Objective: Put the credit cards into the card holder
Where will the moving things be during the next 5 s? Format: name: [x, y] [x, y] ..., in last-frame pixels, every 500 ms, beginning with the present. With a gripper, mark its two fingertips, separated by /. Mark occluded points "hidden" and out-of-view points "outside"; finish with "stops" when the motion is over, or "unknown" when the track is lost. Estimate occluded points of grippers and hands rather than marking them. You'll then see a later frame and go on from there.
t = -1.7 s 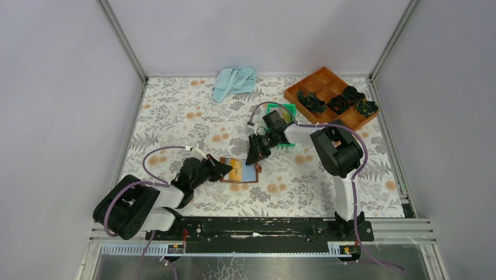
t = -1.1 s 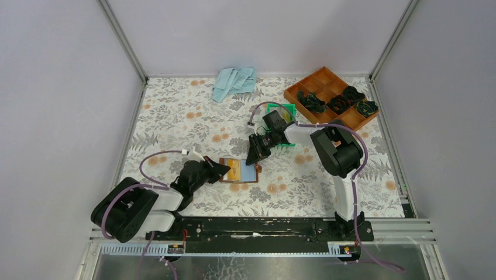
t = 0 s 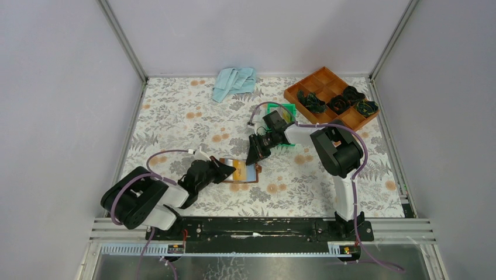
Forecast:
yellow credit card: [239, 171] [242, 171] [246, 171] [246, 171] [246, 171] [247, 171] [248, 171] [250, 170] [250, 169] stops
robot's left gripper: [235, 167]/[235, 167] [238, 167]/[238, 167] [240, 168]/[240, 168] [240, 167]/[240, 167] [241, 167]/[241, 167] [242, 167]/[242, 167] [244, 167]/[244, 167] [245, 167]/[245, 167] [246, 167]/[248, 166] stops
robot's right gripper: [247, 164]/[248, 164] [247, 164]/[248, 163] [249, 157]/[253, 156] [252, 163]/[255, 161] [254, 168]/[256, 167] [260, 166]/[262, 165] [262, 170]/[264, 170] stops

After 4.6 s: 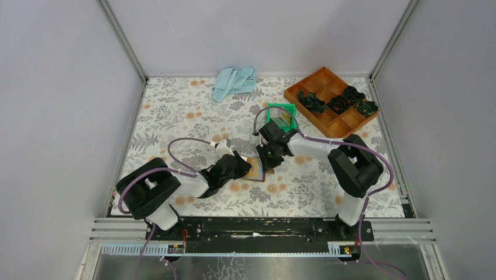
brown card holder: [246, 168] [247, 168] [247, 169] [248, 169] [248, 169] [249, 169] [250, 170] [250, 172] [251, 174] stops
robot's left gripper: [248, 166]/[251, 165] [249, 166]/[251, 165] [249, 167]/[254, 166] [250, 167]/[254, 166] [252, 168]/[256, 168] [253, 168]/[257, 168] [254, 168]/[257, 168] [253, 169]/[259, 169] [251, 172]/[259, 173] [248, 175]/[256, 176] [246, 176]/[254, 176]

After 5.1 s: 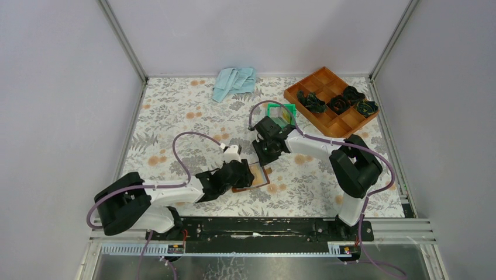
robot's right gripper: [261, 165]/[264, 164] [260, 164]/[263, 163] [261, 166]/[264, 165] [262, 167]/[264, 166] [262, 169]/[264, 168] [262, 169]/[264, 168] [253, 145]/[262, 141] [271, 109]/[281, 107] [279, 112]/[289, 111] [279, 113]/[289, 113] [279, 111]/[284, 111]

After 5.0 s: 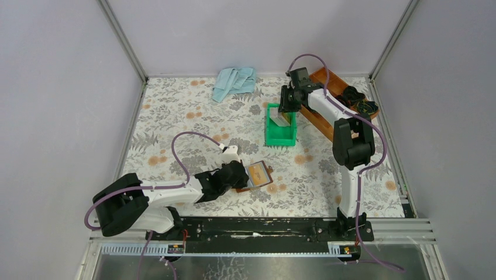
robot's right gripper: [279, 111]/[284, 111] [281, 111]/[282, 111] [282, 112]/[283, 112] [282, 112]/[284, 113] [282, 113]/[284, 113] [281, 114]/[284, 114] [281, 114]/[283, 114] [282, 114]/[282, 114] [282, 110]/[282, 110] [290, 110]/[290, 110] [294, 111]/[294, 111]

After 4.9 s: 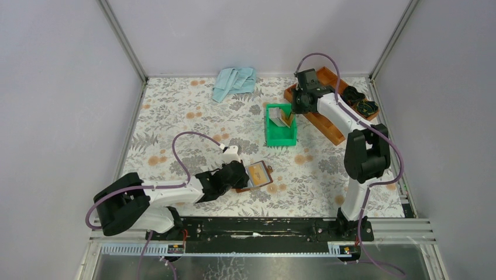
yellow card with black stripe: [290, 117] [291, 111] [281, 129] [267, 154] [261, 168] [258, 176] [257, 179] [256, 181] [253, 180] stops
robot's left gripper: [247, 177]/[248, 177] [246, 175]/[249, 175] [242, 178]/[247, 177] [239, 178]/[245, 178] [239, 178]/[245, 177] [239, 178]/[246, 177] [238, 177]/[244, 176] [237, 175]/[243, 175] [238, 173]/[244, 172] [238, 172]/[245, 172] [242, 175]/[249, 175]
robot's right gripper: [294, 112]/[294, 112] [294, 106]/[294, 106] [285, 127]/[285, 127] [272, 150]/[272, 150] [267, 165]/[267, 165] [264, 170]/[264, 170] [265, 173]/[265, 173] [263, 175]/[263, 175] [258, 173]/[258, 173] stops

